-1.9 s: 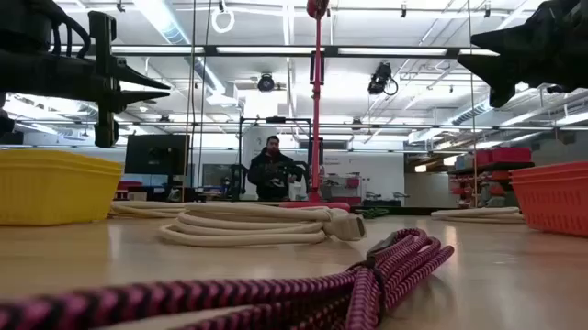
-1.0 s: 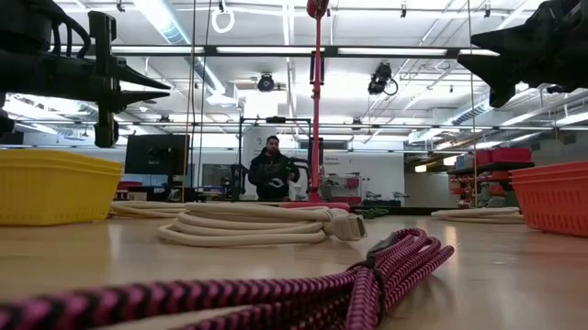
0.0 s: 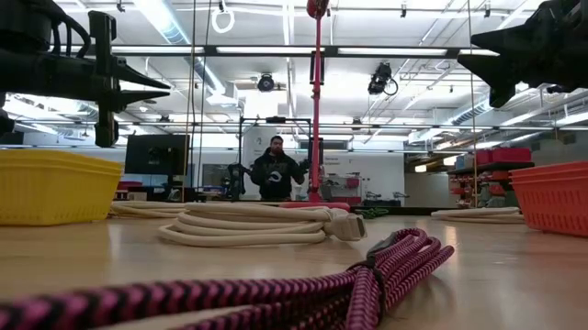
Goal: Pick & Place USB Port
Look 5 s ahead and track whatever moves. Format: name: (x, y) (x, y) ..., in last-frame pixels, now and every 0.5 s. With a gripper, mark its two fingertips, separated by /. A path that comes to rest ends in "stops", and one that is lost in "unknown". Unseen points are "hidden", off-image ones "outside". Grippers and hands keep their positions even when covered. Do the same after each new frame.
robot's left gripper: (170, 93)/(170, 90) (169, 94)/(169, 91) (169, 95)/(169, 93) (158, 28)/(157, 25) outside (168, 89)/(169, 90) (167, 152)/(167, 153) (161, 195)/(154, 197) (173, 200)/(167, 203) (174, 201)/(168, 204) (170, 213)/(165, 216)
robot's right gripper: (470, 39)/(458, 57) (468, 42)/(457, 59) (457, 54)/(458, 65) outside outside outside outside outside outside outside outside

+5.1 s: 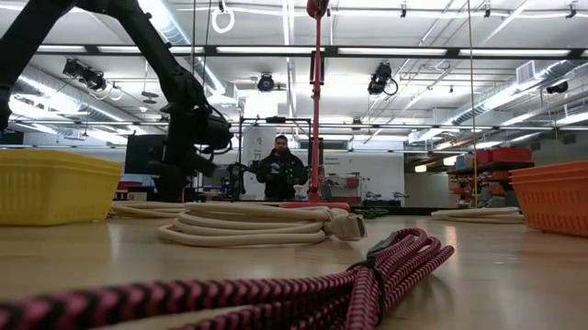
black coiled cable: hidden (169, 198) (170, 102) (153, 43) (121, 58) (87, 105) (62, 146) (68, 160) (73, 163) stops
robot's left gripper: (168, 214)/(164, 216) (169, 199)/(169, 199) (176, 111)/(176, 111) (175, 26)/(175, 26) (92, 67)/(92, 67) (73, 114)/(73, 114) (69, 153)/(69, 153) (67, 156)/(63, 154) (98, 145)/(98, 141) (198, 85)/(205, 80) (219, 75)/(227, 68)
robot's right gripper: outside outside outside outside outside outside outside outside outside (378, 68)/(387, 74) (351, 146)/(363, 154)

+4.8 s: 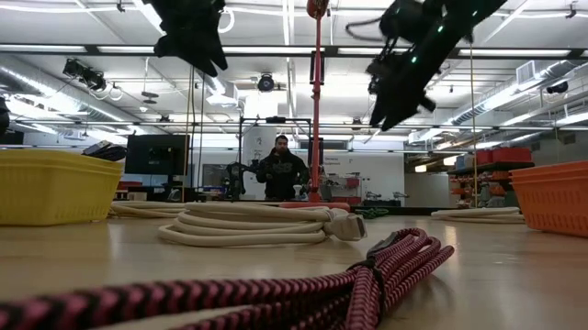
robot's right gripper: (368, 127)/(379, 132) (362, 163)/(375, 170) (382, 193)/(396, 203) (373, 198)/(387, 208) (367, 204)/(381, 214) (365, 203)/(379, 212) (355, 197)/(359, 201) (337, 181)/(339, 183) (330, 166)/(338, 176) (347, 167)/(356, 169) (384, 179)/(385, 173)

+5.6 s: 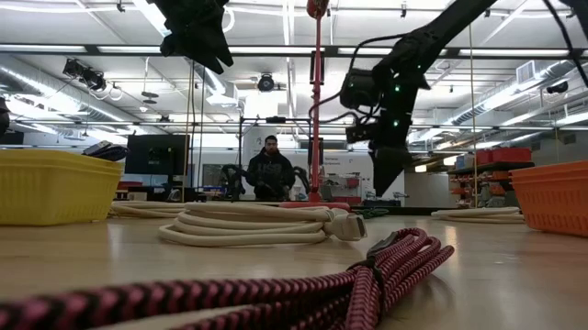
green and black braided cable: (367, 213) (367, 213) (367, 213) (374, 212) (384, 212) (362, 177) (326, 105) (292, 29) (280, 2) stops
robot's left gripper: (224, 72)/(232, 66) (224, 72)/(232, 66) (224, 72)/(232, 66) (223, 73)/(231, 66) (223, 73)/(231, 66) (223, 73)/(231, 67) (222, 73)/(230, 67) (236, 62)/(243, 56) (273, 12)/outside (275, 9)/outside outside
robot's right gripper: (377, 197)/(375, 190) (367, 204)/(364, 196) (364, 211)/(361, 204) (365, 219)/(364, 216) (375, 210)/(375, 210) (341, 157)/(341, 157) (328, 92)/(328, 92) outside outside outside outside

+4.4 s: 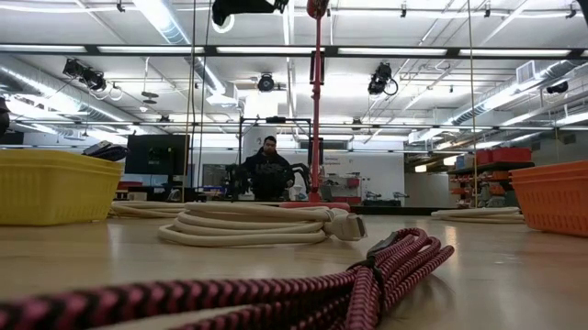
green and black braided cable: (279, 1) (278, 1) hidden (272, 1) (263, 11) (204, 35) (115, 62) (69, 111) (49, 146) (56, 154) (64, 158)
robot's left gripper: (275, 9)/outside outside outside outside outside (208, 65)/(208, 65) (115, 74)/(115, 74) (60, 120)/(60, 120) (51, 158)/(51, 158) (35, 162)/(33, 162) (68, 137)/(70, 137)
robot's right gripper: outside outside outside outside outside outside (332, 1)/(331, 16) stops

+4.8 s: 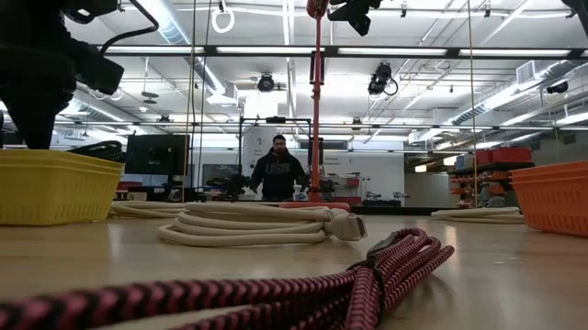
pink and black braided cable: (285, 291) (285, 291) (285, 291) (285, 291) (285, 291) (285, 291) (257, 286) (188, 274) (244, 254) (311, 94) hidden
robot's left gripper: (43, 160)/(43, 160) (135, 70)/(141, 59) (169, 58)/(175, 46) (176, 66)/(179, 55) (180, 63)/(180, 54) (185, 60)/(186, 49) (187, 59)/(188, 47) (188, 59)/(189, 48) (189, 59)/(189, 48) (192, 56)/(194, 45) outside
robot's right gripper: (332, 2)/(330, 16) (324, 32)/(322, 49) (312, 2)/(300, 29) outside/(292, 3) outside/(348, 39) (388, 91)/(366, 119) (412, 126)/(362, 151) (421, 250)/(354, 246) (431, 255)/(429, 255) (380, 31)/(379, 32) outside

